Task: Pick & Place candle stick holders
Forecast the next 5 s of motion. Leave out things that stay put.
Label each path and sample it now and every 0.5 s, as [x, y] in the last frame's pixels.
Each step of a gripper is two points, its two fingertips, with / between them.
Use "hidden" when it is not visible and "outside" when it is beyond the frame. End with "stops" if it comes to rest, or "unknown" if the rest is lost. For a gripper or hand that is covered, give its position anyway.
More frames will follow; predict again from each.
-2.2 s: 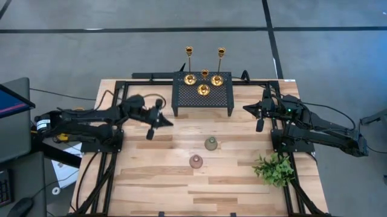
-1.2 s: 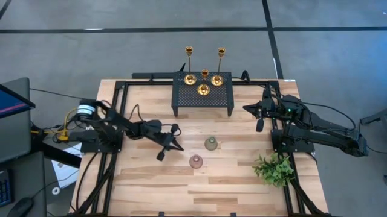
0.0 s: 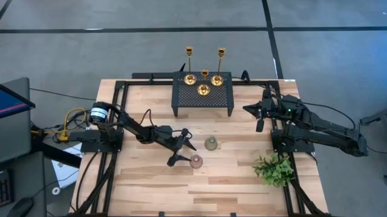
pink glass candle holder: [196, 162] [196, 162] [196, 162] [196, 162] [197, 160] [197, 160] [197, 156] [195, 144] [190, 123] [184, 96] [188, 92]
robot's left gripper: [196, 151]/[192, 161] [196, 155]/[191, 165] [197, 152]/[192, 163] [201, 152]/[196, 164] [202, 153]/[198, 164] [202, 154]/[199, 162] [201, 156]/[199, 161] [201, 152]/[199, 157] [192, 116]/[193, 122] [182, 88]/[185, 92] [188, 85]/[190, 89]

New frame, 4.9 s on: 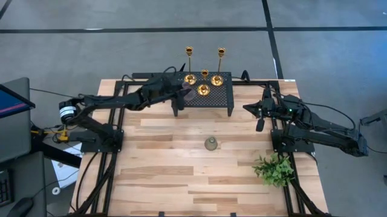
robot's left gripper: [188, 85]/[191, 89] [188, 86]/[190, 89] [189, 87]/[192, 90] [189, 87]/[192, 92] [188, 83]/[194, 91] [187, 79]/[193, 88] [185, 80]/[188, 88] [189, 100]/[189, 100] [187, 122]/[187, 122] [167, 120]/[167, 120] [162, 124]/[162, 124]
robot's right gripper: [243, 106]/[243, 106] [243, 106]/[243, 106] [243, 106]/[243, 106] [243, 106]/[243, 106] [243, 107]/[243, 107] [243, 107]/[243, 107] [243, 107]/[243, 107] [243, 107]/[243, 107] [242, 109]/[242, 109] [245, 114]/[245, 114] [241, 120]/[241, 120]

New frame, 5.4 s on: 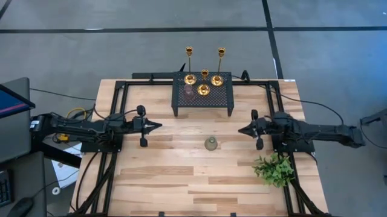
green glass candle holder: [211, 143] [211, 143] [211, 143] [211, 143] [211, 143] [211, 142] [212, 136] [213, 130] [215, 116] [217, 102] [218, 95]
robot's right gripper: [238, 131]/[238, 131] [233, 135]/[233, 135] [223, 140]/[223, 140] [215, 142]/[215, 135] [210, 149]/[208, 136] [209, 146]/[208, 137] [209, 142]/[209, 138] [211, 129]/[211, 125] [213, 104]/[214, 99] [215, 94]/[217, 90] [217, 89]/[220, 85]

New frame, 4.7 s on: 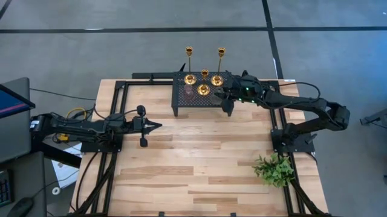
robot's right gripper: [215, 93]/[217, 89] [218, 90]/[220, 87] [217, 90]/[220, 87] [217, 93]/[221, 85] [226, 93]/[230, 84] [229, 104]/[230, 101] [228, 104]/[228, 104] [233, 109]/[233, 109] [242, 107]/[242, 107] [253, 106]/[253, 106] [259, 100]/[259, 100]

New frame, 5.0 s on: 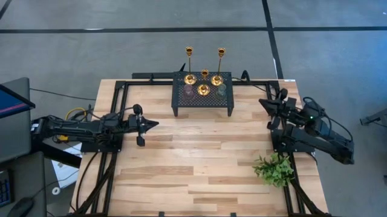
robot's left gripper: [160, 123]/[160, 123] [160, 123]/[160, 123] [160, 123]/[160, 123] [160, 123]/[160, 123] [160, 123]/[160, 123] [156, 124]/[156, 124] [154, 126]/[154, 126] [155, 127]/[155, 127] [158, 129]/[158, 129] [159, 132]/[159, 132] [160, 133]/[160, 133]
robot's right gripper: [259, 100]/[259, 100] [251, 104]/[251, 104] [246, 107]/[246, 107] [245, 110]/[245, 110] stops

